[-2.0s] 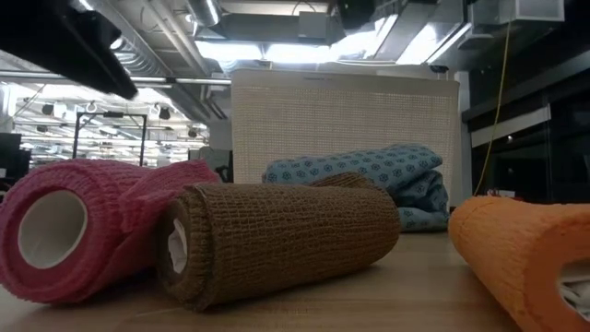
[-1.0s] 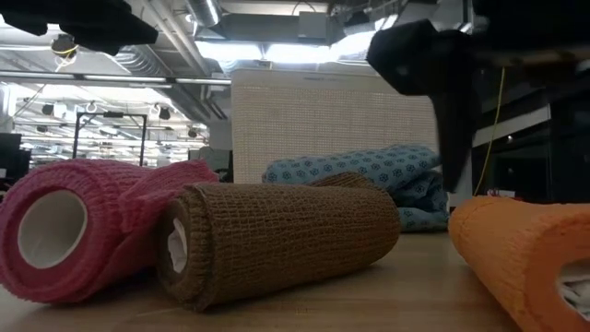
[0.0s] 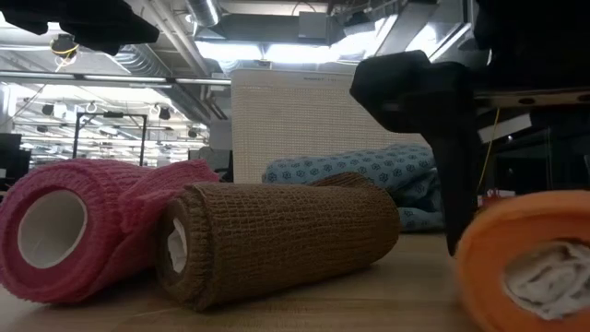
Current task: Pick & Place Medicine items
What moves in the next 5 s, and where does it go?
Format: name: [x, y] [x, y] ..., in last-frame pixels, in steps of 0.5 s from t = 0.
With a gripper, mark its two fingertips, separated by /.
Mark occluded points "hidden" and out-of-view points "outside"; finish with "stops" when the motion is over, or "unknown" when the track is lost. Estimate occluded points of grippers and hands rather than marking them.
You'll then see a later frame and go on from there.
orange bandage roll: [539, 267] [433, 83] [484, 75] [534, 68] [585, 96] hidden hidden hidden hidden hidden hidden
left gripper: [112, 53]/[159, 37] [112, 53]/[159, 37] [125, 50]/[164, 29] [138, 48]/[170, 22] [146, 52]/[177, 21] stops
right gripper: [454, 255]/[588, 249] [378, 129]/[513, 149] [458, 98]/[539, 113] [537, 66]/[565, 77] [588, 88]/[588, 100] outside outside outside outside outside outside

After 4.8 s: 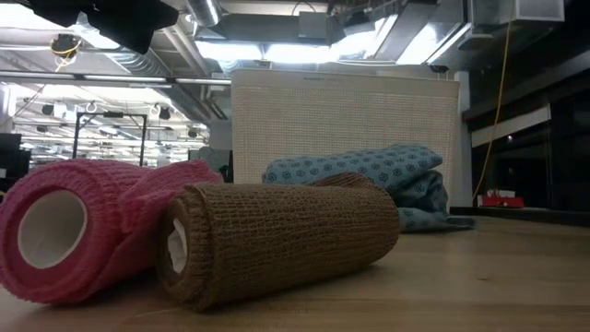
brown bandage roll: [275, 238] [275, 238] [273, 239] [271, 240] [274, 238] [304, 220] [403, 157] [502, 94] hidden hidden hidden
pink bandage roll: [101, 227] [101, 227] [100, 227] [99, 228] [99, 227] [101, 225] [111, 227] [120, 229] stops
left gripper: [146, 53]/[178, 17] [143, 57]/[176, 23] [141, 60]/[174, 27] [140, 61]/[172, 28] [140, 61]/[172, 28] [140, 61]/[172, 28] stops
right gripper: outside outside [302, 181]/[362, 196] [293, 212]/[339, 229] [295, 221]/[326, 242] [323, 205]/[337, 221] [416, 142]/[429, 153] [509, 79]/[520, 84] outside outside outside

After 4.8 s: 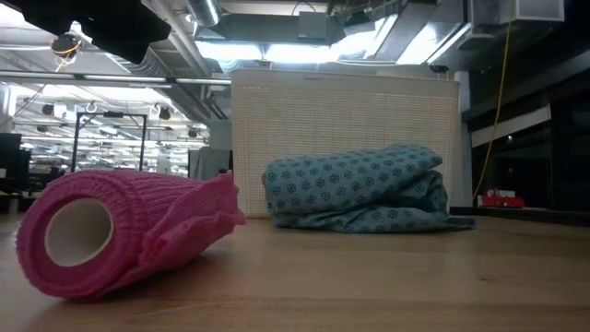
left gripper: [138, 64]/[171, 32] [138, 64]/[171, 32] [138, 64]/[171, 32] [138, 64]/[171, 32] [138, 64]/[171, 32] [138, 64]/[171, 32] [138, 64]/[171, 32] [138, 64]/[171, 32] [138, 64]/[171, 32] [136, 67]/[168, 40] [132, 74]/[165, 52]
right gripper: outside outside outside outside outside outside outside outside [436, 21]/[523, 29] [291, 63]/[396, 88] [160, 125]/[249, 196]

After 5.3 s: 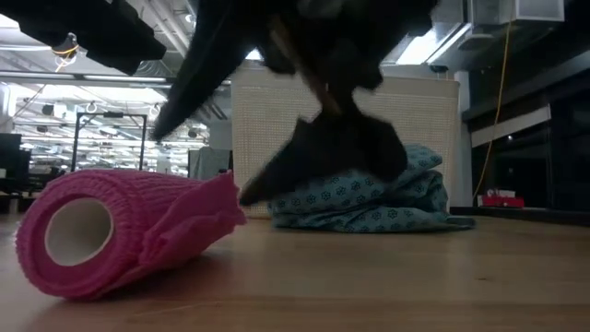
pink bandage roll: [124, 230] [170, 230] [216, 230] [314, 194] [489, 104] [580, 70] hidden hidden hidden hidden hidden
right gripper: [155, 138]/[242, 203] [180, 160]/[250, 205] [206, 181]/[258, 206] [291, 162]/[329, 174] [467, 83]/[493, 91] outside outside outside outside outside outside

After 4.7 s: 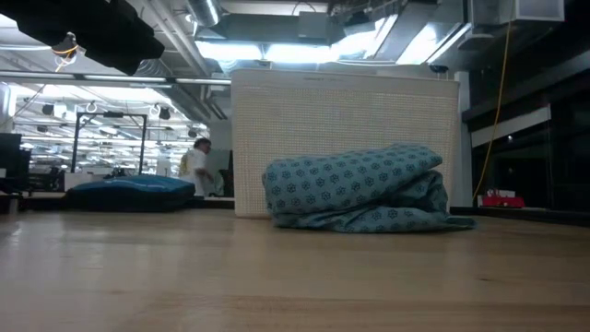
left gripper: [131, 75]/[164, 52] [131, 75]/[164, 52] [131, 75]/[164, 52] [131, 75]/[164, 52] [134, 71]/[168, 44] [138, 64]/[174, 32] [138, 64]/[173, 33] [137, 65]/[172, 32] [136, 66]/[171, 34] stops
right gripper: outside outside outside outside outside outside [459, 61]/[507, 74] [395, 30]/[409, 63] [384, 92]/[398, 126] [374, 155]/[388, 190] [375, 165]/[385, 204]

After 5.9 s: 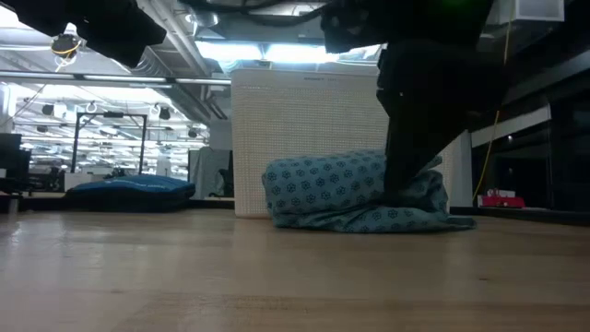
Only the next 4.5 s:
folded blue patterned cloth: [361, 192] [361, 192] [360, 196] [354, 196] [347, 196] [356, 197] [364, 172] [382, 105] [377, 9] [361, 3]
right gripper: [387, 171]/[389, 203] [386, 168]/[390, 203] [385, 212]/[391, 237] [376, 214]/[382, 237] [361, 216]/[362, 233] [370, 216]/[373, 232] [388, 161]/[389, 174] [401, 77]/[406, 86] [387, 0]/[396, 0] outside

